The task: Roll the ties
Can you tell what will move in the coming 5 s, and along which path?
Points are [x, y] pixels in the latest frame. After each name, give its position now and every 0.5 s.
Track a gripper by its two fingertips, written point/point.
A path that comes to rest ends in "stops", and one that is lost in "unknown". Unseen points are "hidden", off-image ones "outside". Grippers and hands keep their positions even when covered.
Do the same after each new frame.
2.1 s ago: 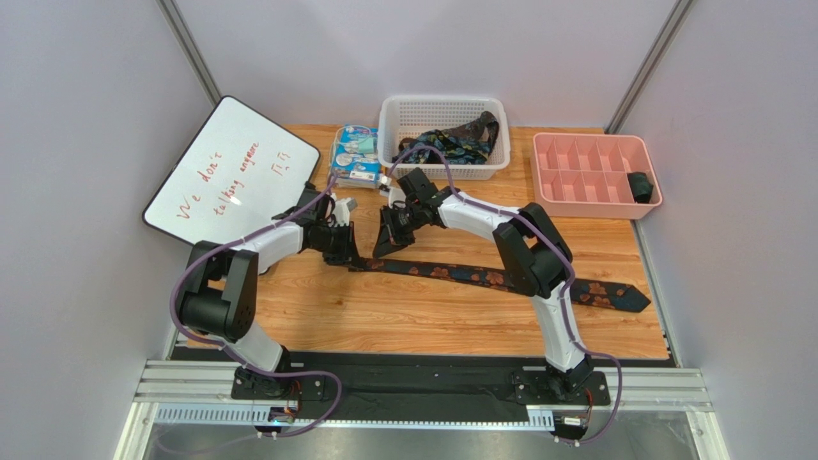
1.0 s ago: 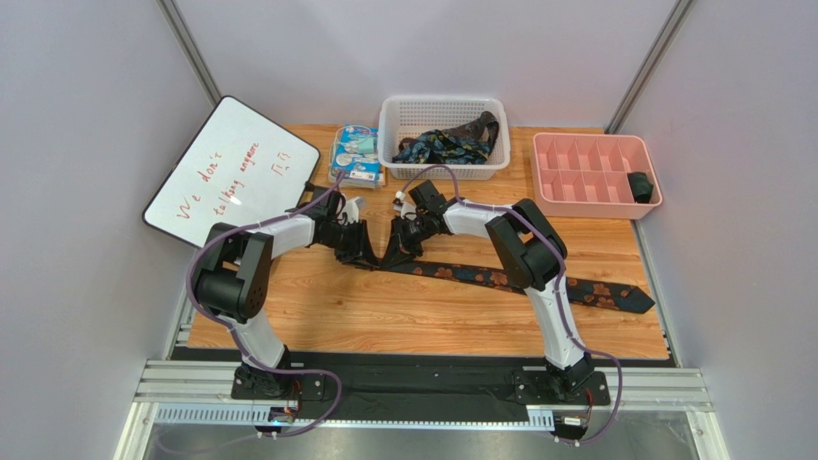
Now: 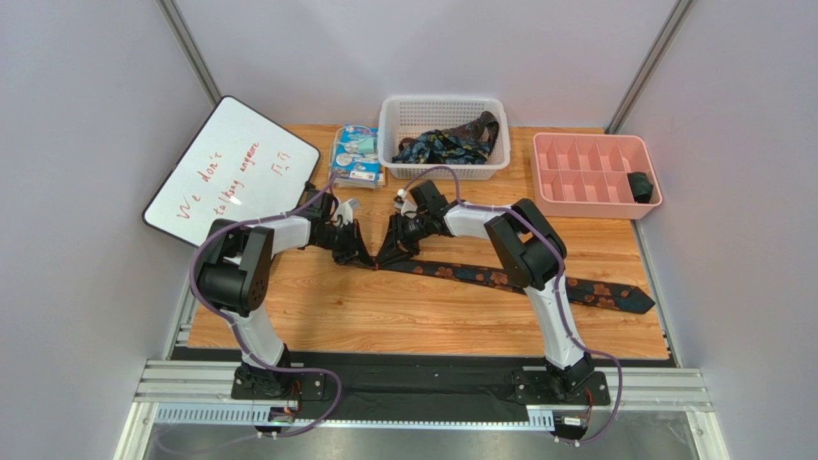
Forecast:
robot's left gripper: [374, 265]/[374, 265] [374, 265]/[374, 265] [352, 255]/[365, 251] [355, 264]/[365, 260] [365, 260]/[365, 260] [376, 261]/[376, 261] [374, 264]/[374, 264] [369, 265]/[369, 265] [369, 265]/[369, 265] [363, 263]/[363, 263] [361, 262]/[361, 262]
robot's right gripper: [377, 260]/[380, 262] [378, 262]/[378, 262] [380, 262]/[380, 262] [380, 262]/[380, 262] [380, 262]/[380, 262] [379, 263]/[379, 263] [383, 264]/[385, 264] [396, 261]/[398, 262] [396, 271]/[397, 272] stops

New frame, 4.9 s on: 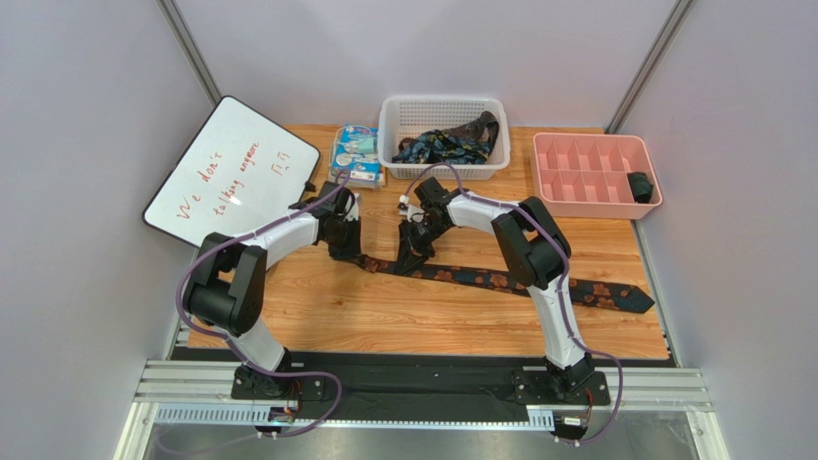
robot's left gripper: [361, 262]/[361, 262] [361, 262]/[361, 262] [364, 262]/[364, 262] [377, 263]/[377, 263] [381, 265]/[381, 265] [388, 263]/[388, 263] [389, 263]/[389, 263] [390, 263]/[390, 263] [390, 263]/[390, 263] [382, 266]/[393, 269] [374, 260]/[380, 287]
robot's right gripper: [395, 273]/[397, 273] [376, 259]/[378, 259] [376, 266]/[376, 266] [376, 266]/[376, 266] [381, 265]/[383, 266] [388, 259]/[392, 262] [391, 256]/[397, 260] [389, 250]/[395, 255] [388, 254]/[391, 256] [392, 257]/[392, 257] [392, 260]/[392, 260]

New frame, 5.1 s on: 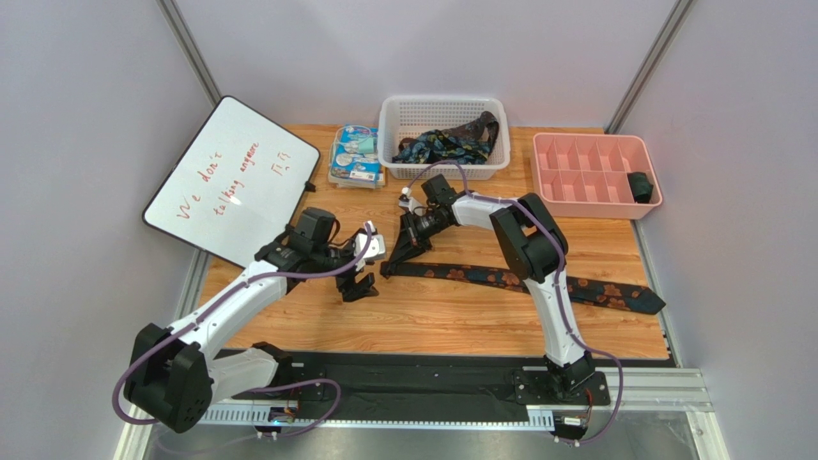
robot's left gripper: [374, 266]/[378, 294] [382, 283]/[381, 313] [385, 283]/[387, 310] [389, 292]/[390, 317] [389, 295]/[390, 307] [392, 297]/[393, 302] [393, 295]/[393, 300] [390, 291]/[391, 295] [392, 286]/[393, 290] [392, 285]/[393, 291] [380, 271]/[387, 295]
robot's right gripper: [392, 263]/[392, 263] [394, 285]/[394, 285] [395, 288]/[395, 288] [394, 290]/[394, 290] [393, 292]/[393, 292] [398, 275]/[403, 279] [408, 287]/[411, 289] [408, 286]/[410, 287] [403, 284]/[409, 289] [398, 283]/[400, 286] [402, 285]/[402, 285]

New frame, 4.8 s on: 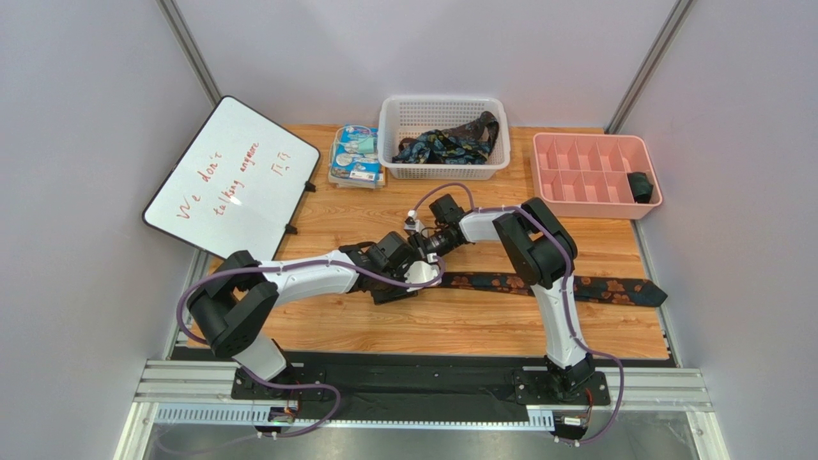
dark tie with orange flowers: [541, 285] [545, 284] [552, 284] [559, 285] [559, 285] [559, 284] [557, 284] [554, 284] stops
robot's left gripper: [389, 285]/[391, 299] [381, 254]/[392, 286] [407, 233]/[420, 265] [420, 284]/[430, 310] [426, 285]/[434, 308] [432, 293]/[433, 295] [428, 294]/[429, 296] [426, 295]/[427, 297] [424, 297]/[425, 299] [413, 289]/[421, 309] [417, 279]/[430, 303]
robot's right gripper: [400, 284]/[400, 284] [407, 285]/[407, 285] [430, 289]/[430, 289] [438, 295]/[438, 295] [437, 295]/[437, 295] [439, 294]/[439, 295] [456, 280]/[459, 282] [437, 285]/[442, 291] [428, 290]/[431, 292] [426, 289]/[426, 289] [426, 284]/[426, 284]

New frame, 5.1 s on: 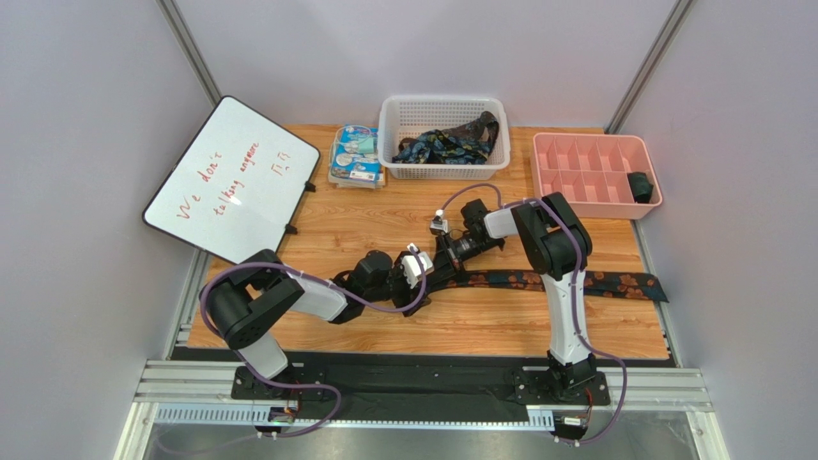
robot's left gripper: [420, 279]/[431, 300] [427, 280]/[430, 288] [434, 285]/[436, 292] [430, 285]/[432, 292] [414, 276]/[423, 299] [427, 269]/[437, 293] [440, 274]/[442, 282] [439, 277]/[440, 285] [435, 278]/[438, 287] [422, 272]/[430, 293] [443, 272]/[445, 281]
robot's right gripper: [426, 284]/[426, 284] [431, 278]/[431, 279] [449, 276]/[452, 281] [435, 284]/[438, 287] [437, 285]/[437, 285] [438, 282]/[438, 282] [445, 276]/[447, 279] [450, 275]/[457, 282] [440, 279]/[440, 279] [446, 278]/[446, 278] [449, 278]/[449, 278]

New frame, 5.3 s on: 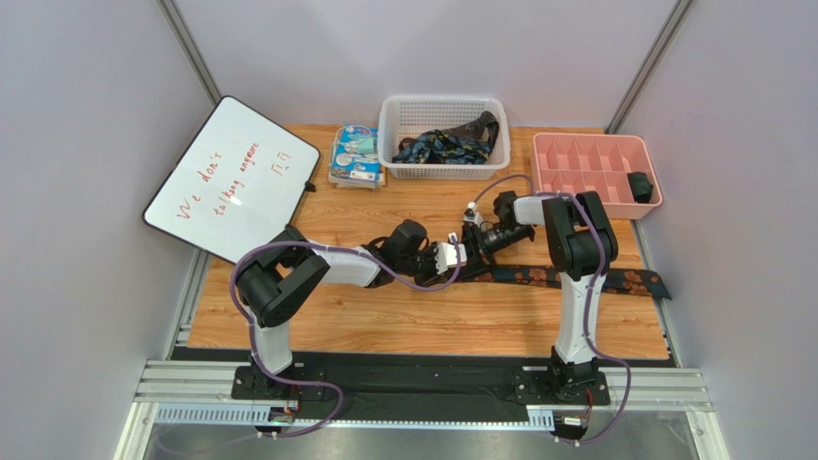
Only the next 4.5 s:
robot's left gripper: [446, 274]/[447, 281] [442, 280]/[443, 287] [437, 277]/[440, 293] [427, 274]/[434, 297] [444, 279]/[445, 285] [443, 282]/[444, 289] [438, 278]/[441, 292] [432, 273]/[439, 294] [445, 276]/[446, 283] [438, 288]/[439, 295]

